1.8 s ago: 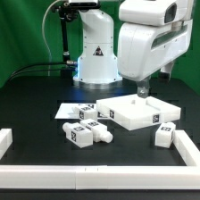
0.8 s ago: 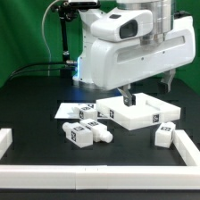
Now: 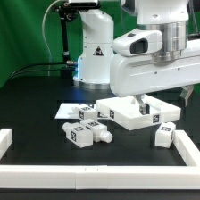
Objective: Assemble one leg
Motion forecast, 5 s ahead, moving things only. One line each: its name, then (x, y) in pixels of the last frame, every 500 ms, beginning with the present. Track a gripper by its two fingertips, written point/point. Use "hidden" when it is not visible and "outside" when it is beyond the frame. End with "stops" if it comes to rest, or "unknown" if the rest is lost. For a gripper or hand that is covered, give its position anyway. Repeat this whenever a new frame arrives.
white table leg: (165, 135) (165, 135) (164, 134) (163, 133) (149, 127) (116, 114) (82, 101) (56, 94) (38, 98) (28, 107) (26, 111)
gripper: (149, 113)/(179, 107) (152, 116)/(183, 112) (156, 135)/(185, 132) (159, 135)/(173, 134) (144, 118)/(156, 116) (114, 101)/(127, 99) (94, 99)/(107, 96) (41, 96)/(53, 94) (39, 99)/(51, 96) (18, 110)/(28, 108) (18, 113)/(31, 110)

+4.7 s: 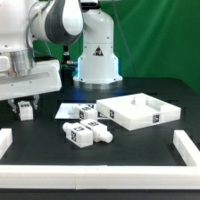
white table leg: (78, 134) (78, 134) (78, 134) (78, 134) (78, 134) (78, 134) (78, 134) (78, 134) (77, 135) (75, 135) (70, 135)
gripper: (19, 112)/(29, 110) (15, 113)/(34, 109) (27, 99)/(55, 93) (31, 102)/(60, 95) (54, 111)/(83, 104) (55, 114)/(85, 108) (57, 127)/(86, 120) (56, 129)/(86, 123) (54, 136)/(84, 129) (51, 138)/(80, 131) (59, 136)/(73, 132)

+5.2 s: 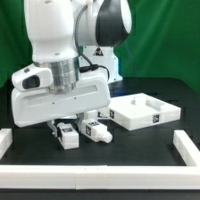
white table leg: (68, 136) (46, 127) (32, 127) (25, 129) stops
white table leg: (96, 131) (96, 131) (96, 131) (96, 131) (96, 131) (96, 131) (96, 131) (84, 125) (69, 118) (53, 112) (55, 115)
gripper: (60, 136)/(72, 133) (44, 125)/(56, 123) (21, 124)/(33, 122) (17, 129)/(30, 126) (22, 120)/(51, 115) (73, 123)/(103, 119) (80, 133)/(108, 129) (84, 133)/(99, 130) (69, 121)/(80, 120) (46, 112)/(57, 110) (49, 119)/(60, 118)

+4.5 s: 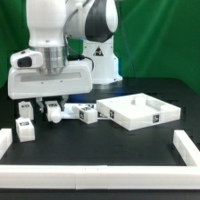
white table leg: (53, 112) (55, 115) (56, 119) stops
white square tabletop: (138, 111) (138, 111) (138, 111) (138, 111) (138, 111) (138, 111) (138, 111) (139, 111) (141, 111) (140, 98) (134, 84)
gripper: (46, 112)/(57, 110) (49, 119)/(60, 118) (45, 118)/(65, 116) (67, 100)/(92, 96) (70, 101)/(96, 97) (110, 111)/(131, 107) (108, 113)/(128, 108) (110, 120)/(131, 115) (117, 119)/(125, 117) (120, 113)/(122, 112) (93, 77)/(95, 76)

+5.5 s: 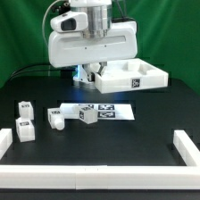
white square tabletop: (127, 75) (125, 71) (127, 77) (133, 108) (134, 115) (137, 143) (138, 146) (144, 155) (146, 156) stops
gripper: (94, 80)/(96, 80) (85, 75)/(87, 75) (87, 81)/(90, 81) (88, 113)/(91, 112) (89, 116)/(92, 116) (91, 144)/(94, 144) (91, 145)/(94, 145) (97, 158)/(100, 158) (96, 158)/(104, 158) (81, 140)/(116, 139) (84, 122)/(118, 122)

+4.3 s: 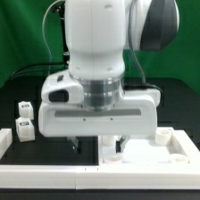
gripper: (83, 155)/(115, 154) (84, 121)/(118, 121) (88, 121)/(122, 120) (98, 105)/(128, 104) (96, 109)/(122, 103) (91, 108)/(116, 102) (83, 112)/(107, 108) (83, 115)/(106, 109) (79, 114)/(101, 110) (78, 114)/(100, 110) (83, 114)/(100, 112)

